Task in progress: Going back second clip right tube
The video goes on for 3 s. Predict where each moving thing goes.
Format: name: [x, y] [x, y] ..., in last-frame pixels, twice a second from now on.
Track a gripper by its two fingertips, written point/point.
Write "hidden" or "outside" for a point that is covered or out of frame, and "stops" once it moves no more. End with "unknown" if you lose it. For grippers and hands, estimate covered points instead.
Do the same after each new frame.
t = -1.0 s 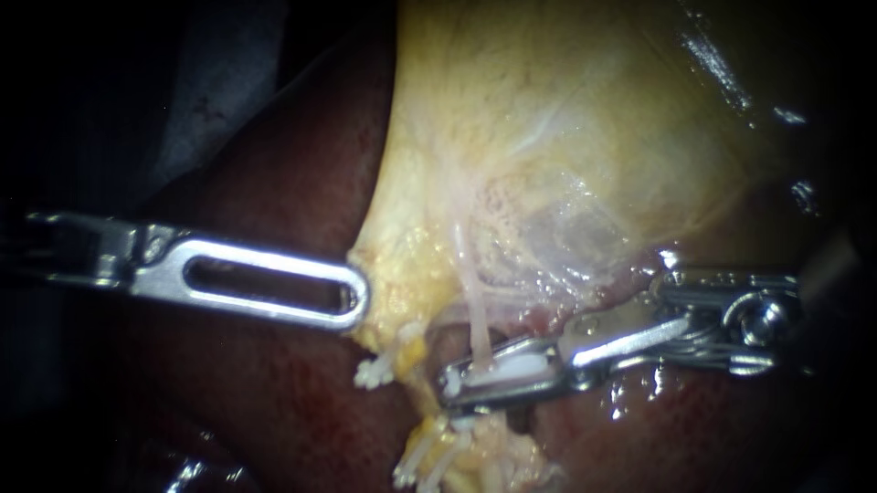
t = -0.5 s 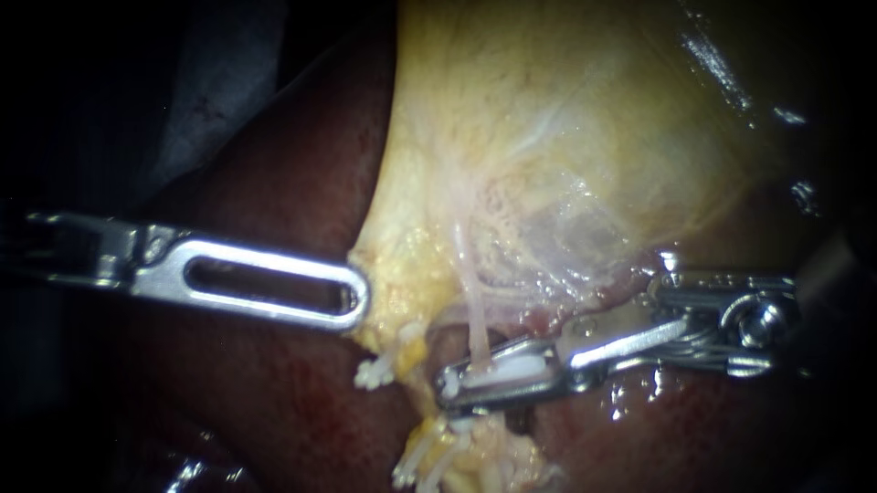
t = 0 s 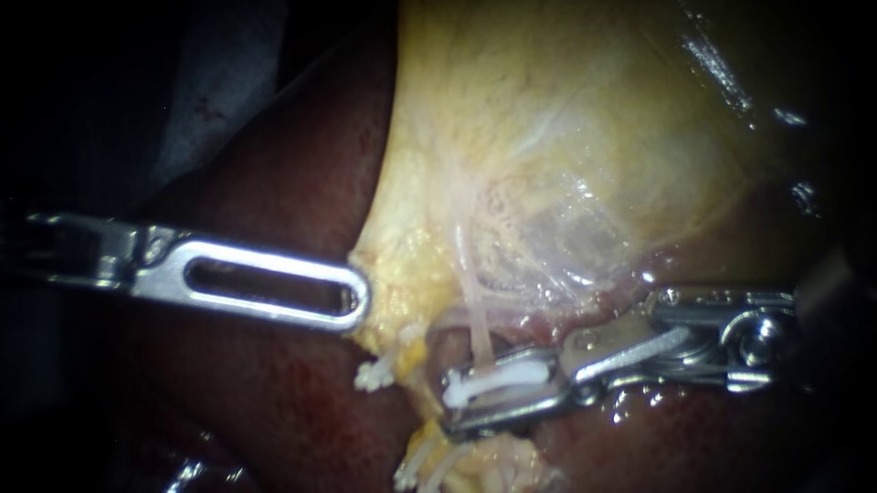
right gripper: [447, 430]/[445, 378] [445, 441]/[436, 365] [446, 437]/[434, 351] [454, 434]/[444, 345] [516, 408]/[497, 319] [573, 354]/[553, 254] [605, 321]/[586, 213]

